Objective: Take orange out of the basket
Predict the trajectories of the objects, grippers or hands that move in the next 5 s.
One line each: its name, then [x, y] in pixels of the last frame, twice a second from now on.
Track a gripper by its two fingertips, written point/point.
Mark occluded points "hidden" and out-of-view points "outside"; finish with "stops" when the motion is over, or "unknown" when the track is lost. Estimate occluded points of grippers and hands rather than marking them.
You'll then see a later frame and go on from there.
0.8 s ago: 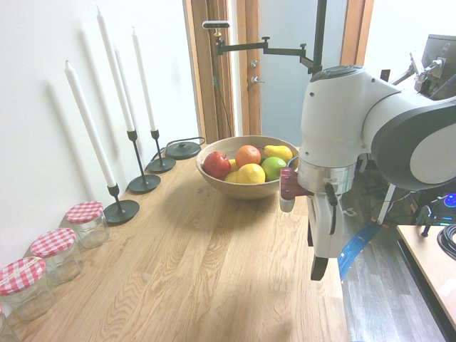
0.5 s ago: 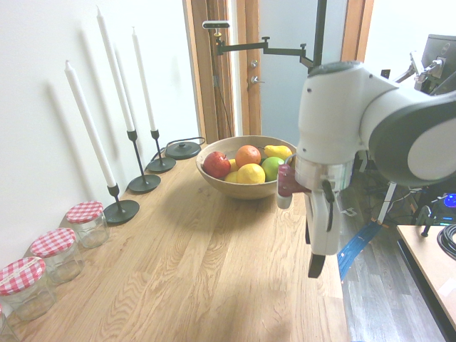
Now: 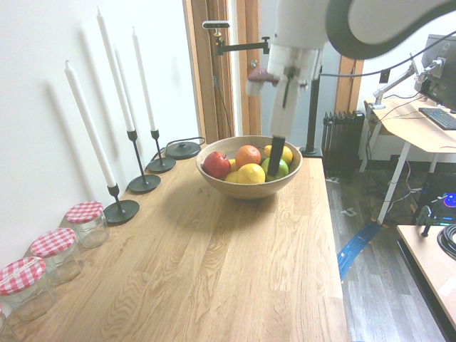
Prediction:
orange: [248, 157] [248, 157] [248, 157] [248, 157] [249, 157] [251, 157] [245, 137] [234, 146] [231, 193] [229, 240] [229, 249]
gripper: [277, 156]/[273, 173] [255, 120]/[244, 129] [246, 136]/[234, 145] [250, 159]/[238, 168] [249, 162]/[238, 172] [250, 163]/[241, 171] [244, 147]/[236, 154] [226, 142]/[218, 153] [227, 198]/[220, 217] [225, 237]/[217, 258] [225, 244]/[217, 265]

